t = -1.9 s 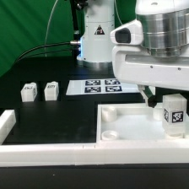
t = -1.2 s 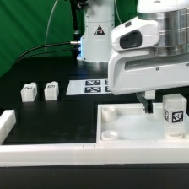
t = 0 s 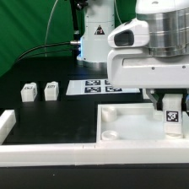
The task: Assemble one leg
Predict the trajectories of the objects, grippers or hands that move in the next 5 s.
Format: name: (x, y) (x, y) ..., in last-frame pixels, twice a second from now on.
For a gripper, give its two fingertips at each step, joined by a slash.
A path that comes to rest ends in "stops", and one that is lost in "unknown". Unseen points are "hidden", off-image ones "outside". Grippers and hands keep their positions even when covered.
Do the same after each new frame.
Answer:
gripper: (164, 110)/(182, 110) (167, 108)/(180, 113) (169, 107)/(177, 114) (164, 104)/(184, 118) (157, 106)/outside (158, 109)/outside (155, 112)/outside (165, 111)/(182, 109) (166, 110)/(184, 110) (168, 108)/(184, 113) (171, 108)/(180, 115)

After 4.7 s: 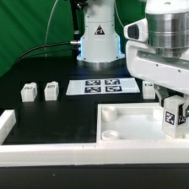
gripper: (170, 108)/(183, 114) (172, 108)/(180, 115) (167, 105)/(186, 118) (160, 108)/outside (158, 111)/outside (162, 112)/outside (169, 111)/(186, 110) (167, 110)/(184, 112) (168, 109)/(181, 114) (170, 108)/(177, 115) (168, 105)/(181, 118)

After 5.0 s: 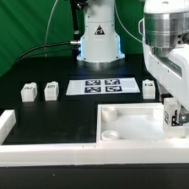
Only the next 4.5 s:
white table leg with tags: (175, 118) (175, 118) (175, 118) (174, 118) (173, 118) (173, 118) (174, 118) (175, 119) (175, 119) (169, 119)
gripper: (168, 105)/(181, 118) (161, 106)/outside (154, 111)/outside (153, 113)/outside (164, 113)/(182, 112) (165, 112)/(182, 113) (168, 110)/(182, 115) (172, 109)/(178, 116) (175, 108)/(175, 116) (177, 104)/(177, 120)

